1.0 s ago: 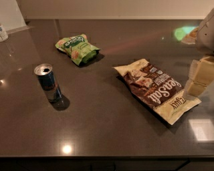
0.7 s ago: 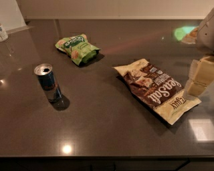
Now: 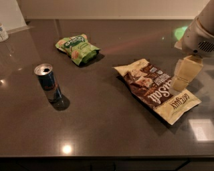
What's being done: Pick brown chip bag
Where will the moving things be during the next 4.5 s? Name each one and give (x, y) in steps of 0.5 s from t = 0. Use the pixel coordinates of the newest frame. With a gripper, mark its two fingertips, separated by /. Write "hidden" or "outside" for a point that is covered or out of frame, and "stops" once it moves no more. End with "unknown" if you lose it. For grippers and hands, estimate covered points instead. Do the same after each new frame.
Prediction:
brown chip bag: (156, 90) (156, 90) (156, 90) (156, 90) (156, 90) (156, 90) (157, 89) (156, 86) (154, 81) (155, 61)
robot gripper: (174, 94)/(174, 82) (167, 94)/(167, 83) (166, 96)/(166, 86) (163, 98)/(163, 88) (160, 99)/(161, 89) (157, 101)/(158, 89) (156, 100)/(158, 88) (158, 91)/(159, 85) (159, 78)/(159, 75) (161, 59)/(161, 55)

